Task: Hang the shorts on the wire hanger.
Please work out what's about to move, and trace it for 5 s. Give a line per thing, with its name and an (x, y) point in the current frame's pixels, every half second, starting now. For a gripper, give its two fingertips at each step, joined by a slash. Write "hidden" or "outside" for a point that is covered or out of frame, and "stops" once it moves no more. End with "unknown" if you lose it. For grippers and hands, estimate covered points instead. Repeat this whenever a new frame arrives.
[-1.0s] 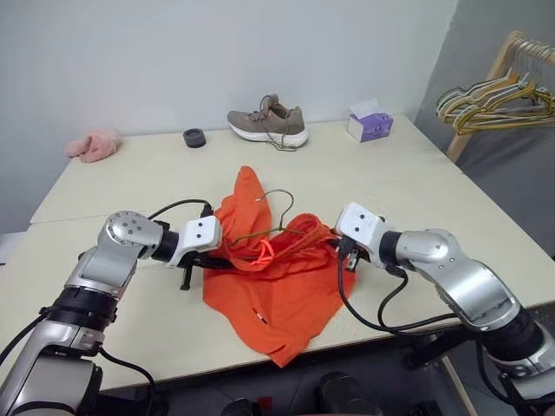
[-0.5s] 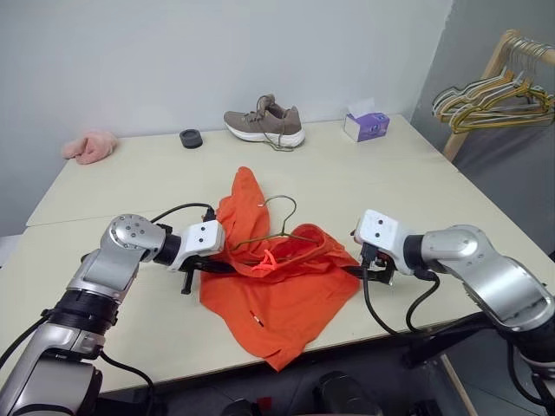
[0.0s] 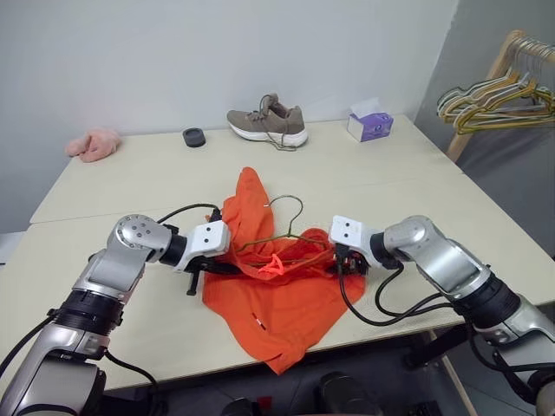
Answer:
orange shorts: (277, 276) (282, 277) (313, 274) (347, 270) (442, 259) (523, 241) (539, 249) (536, 246) (536, 251) (535, 256) (544, 263)
olive green wire hanger: (285, 241) (291, 244) (340, 227) (397, 213) (532, 214) hidden hidden hidden hidden hidden hidden
left gripper: (251, 269)/(251, 273) (255, 261)/(254, 265) (236, 220)/(245, 237) (255, 199)/(269, 224) (343, 194)/(352, 230) (414, 175)/(428, 221) (428, 168)/(443, 218) (443, 172)/(456, 226) (451, 165)/(467, 219) (459, 157)/(477, 212) (458, 155)/(478, 211)
right gripper: (323, 271)/(329, 247) (319, 263)/(320, 258) (361, 261)/(363, 257) (405, 263)/(407, 260) (502, 279)/(503, 275) outside outside outside outside outside outside

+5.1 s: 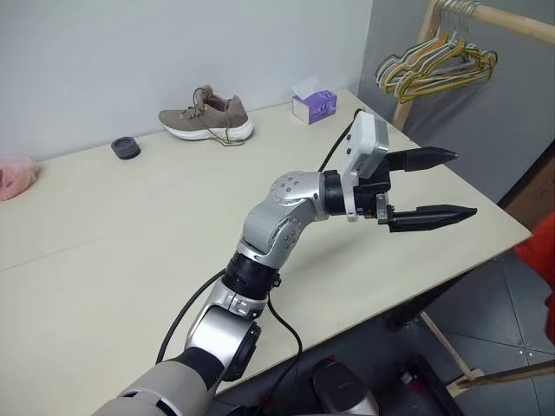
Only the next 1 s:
orange shorts: (546, 264) (539, 273) (549, 308)
left gripper: (458, 155)/(478, 211) (425, 150)/(448, 198) (186, 173)/(237, 179)

